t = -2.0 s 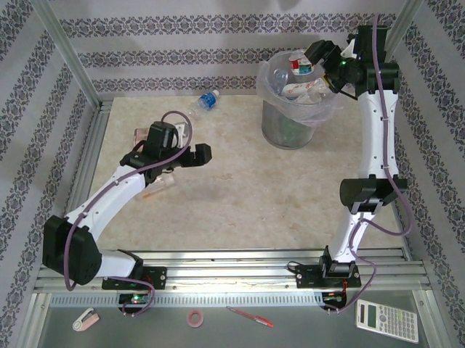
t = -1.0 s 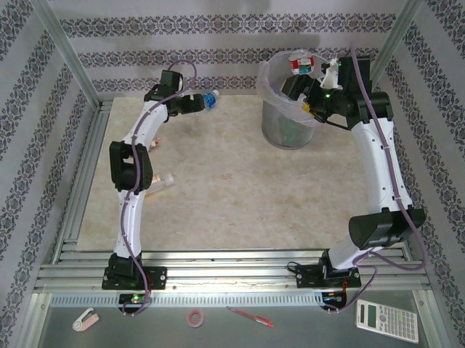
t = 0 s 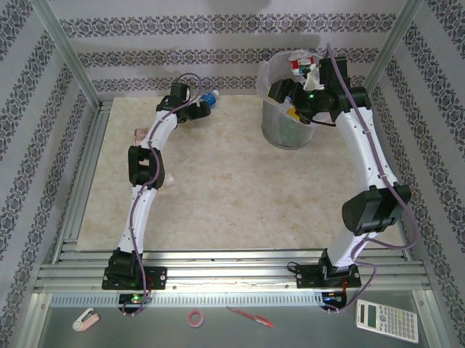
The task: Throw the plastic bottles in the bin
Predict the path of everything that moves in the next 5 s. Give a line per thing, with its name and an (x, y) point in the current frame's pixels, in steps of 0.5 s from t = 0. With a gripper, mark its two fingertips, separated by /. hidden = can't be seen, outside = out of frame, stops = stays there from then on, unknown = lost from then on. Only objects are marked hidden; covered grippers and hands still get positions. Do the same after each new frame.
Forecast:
blue-label plastic bottle: (203, 103) (206, 102) (208, 105) (209, 115) (215, 127) (223, 135) (230, 142) (236, 149) (240, 152) (243, 152) (245, 152)
robot's left gripper: (186, 115)/(204, 111) (189, 112)/(203, 106) (192, 112)/(202, 108) (192, 125)/(202, 121) (198, 138)/(207, 135) (211, 139)/(220, 139) (218, 148)/(227, 148) (220, 154)/(229, 155) (221, 157)/(231, 159) stops
robot's right gripper: (270, 96)/(287, 112) (270, 94)/(287, 109) (269, 97)/(287, 112) (272, 105)/(289, 120) (275, 121)/(293, 136) (265, 148)/(282, 164) (253, 152)/(269, 168) (246, 146)/(262, 162) (238, 140)/(253, 157) (237, 142)/(249, 157) (237, 144)/(247, 156)

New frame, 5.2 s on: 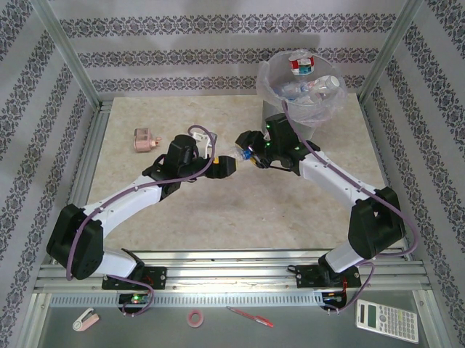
blue-label plastic bottle: (246, 152) (278, 161) (310, 170) (319, 146) (318, 167) (327, 70) (299, 75) (292, 82) stops
robot's left gripper: (220, 161)/(236, 163) (226, 153)/(243, 157) (228, 144)/(245, 149) (228, 144)/(245, 148) (227, 144)/(245, 147) (225, 141)/(244, 143) (218, 149)/(238, 148) (201, 151)/(223, 148) (172, 166)/(196, 155) (149, 187)/(163, 163) (149, 202)/(159, 177)
robot's right gripper: (237, 144)/(247, 156) (260, 149)/(270, 160) (314, 162)/(321, 176) (324, 125)/(330, 139) (319, 159)/(325, 173) (337, 54)/(342, 76) (326, 46)/(333, 72) (332, 68)/(341, 92) (316, 88)/(327, 109) (311, 98)/(322, 118) (304, 101)/(314, 120)

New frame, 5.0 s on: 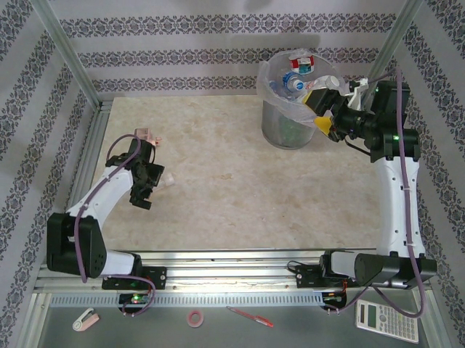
orange-label plastic bottle: (153, 185) (153, 185) (159, 182) (166, 179) (195, 160) (214, 133) (245, 108) (285, 85) (302, 75) stops
robot's left gripper: (149, 202)/(159, 177) (147, 195)/(157, 173) (154, 191)/(162, 177) (160, 189)/(169, 178) (198, 160)/(208, 153) (226, 130)/(236, 125) (228, 111)/(237, 105) (270, 75)/(284, 62) (213, 62)/(237, 54) (183, 114)/(206, 106) (143, 147)/(169, 138)
robot's right gripper: (304, 101)/(314, 120) (305, 102)/(315, 120) (307, 106)/(317, 125) (310, 107)/(319, 126) (313, 106)/(322, 125) (315, 105)/(325, 125) (318, 104)/(327, 124) (319, 98)/(328, 118) (318, 103)/(326, 123) (317, 106)/(326, 126) (316, 132)/(331, 149)

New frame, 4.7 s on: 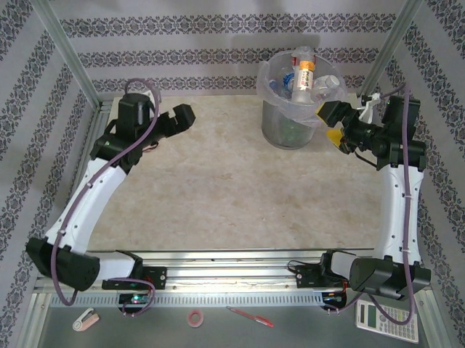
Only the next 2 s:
robot's left gripper: (166, 122)/(190, 113) (126, 161)/(152, 152) (111, 172)/(138, 165) (138, 172)/(161, 172) (139, 159)/(163, 160)
robot's right gripper: (316, 113)/(326, 132) (318, 151)/(337, 166) (319, 176)/(343, 183) (302, 173)/(326, 172) (301, 157)/(325, 157)

